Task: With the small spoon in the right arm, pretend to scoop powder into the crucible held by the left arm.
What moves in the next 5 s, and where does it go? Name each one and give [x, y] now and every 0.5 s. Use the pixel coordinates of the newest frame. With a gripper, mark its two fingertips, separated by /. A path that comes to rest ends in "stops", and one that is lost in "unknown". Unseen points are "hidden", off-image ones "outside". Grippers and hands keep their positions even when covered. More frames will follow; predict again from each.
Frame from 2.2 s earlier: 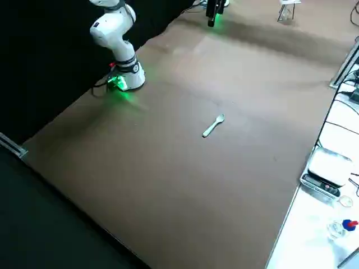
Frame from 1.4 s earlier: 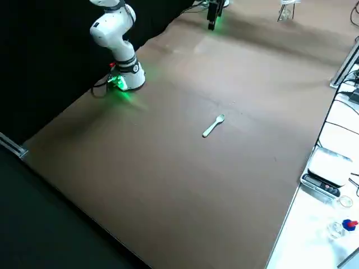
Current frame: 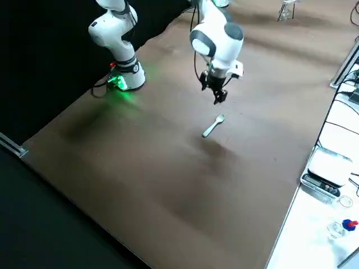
small pale green spoon: [214, 126] [214, 126] [214, 126] [214, 126] [214, 127] [210, 120] [216, 97] [224, 74] [231, 58] [236, 51] [238, 61]
left gripper: [215, 104]/[203, 90] [218, 123]/[205, 112] [218, 130]/[207, 122] [216, 131]/[208, 125] [214, 132]/[210, 129] [210, 125]/[207, 123] [214, 101]/[212, 98] [221, 76]/[220, 72] [228, 59]/[227, 55] [233, 51]/[233, 48] [235, 61]/[235, 57]

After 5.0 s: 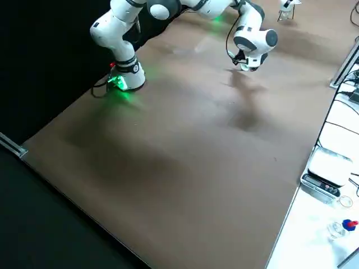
small pale green spoon: [238, 61] [247, 50] [256, 40] [258, 35] [260, 30] [262, 26] [263, 25] hidden hidden [221, 102] [220, 112]
small white crucible: [286, 7] [282, 19] [278, 31] [275, 32] [272, 33] [269, 34] [270, 34] hidden hidden hidden hidden
left gripper: [235, 61]/[235, 57] [245, 51]/[244, 47] [254, 41]/[253, 37] [255, 35]/[254, 32] [257, 30]/[256, 26] [258, 25]/[257, 22] [258, 27]/[257, 23] [250, 41]/[250, 37] [234, 72]/[233, 68] [218, 104]/[217, 100] [217, 116]/[215, 112]
right gripper: [286, 7]/[282, 3] [283, 20]/[278, 15] [280, 32]/[275, 27] [277, 33]/[271, 28] [273, 33]/[268, 28] [270, 34]/[265, 29] [272, 33]/[267, 29] [281, 23]/[276, 19] outside outside outside

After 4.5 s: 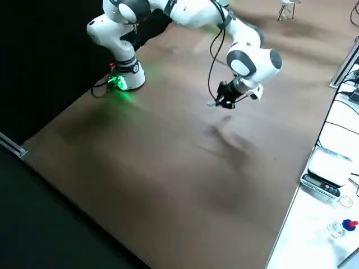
small pale green spoon: [221, 102] [220, 113] [218, 123] [218, 127] stops
left gripper: [217, 106]/[215, 102] [217, 116]/[215, 113] [217, 127]/[214, 124] [215, 129]/[212, 124] [213, 124]/[209, 117] [212, 120]/[206, 110] [214, 107]/[210, 94] [221, 86]/[219, 71] [229, 63]/[228, 46] [226, 48]/[225, 35] [221, 36]/[220, 26]

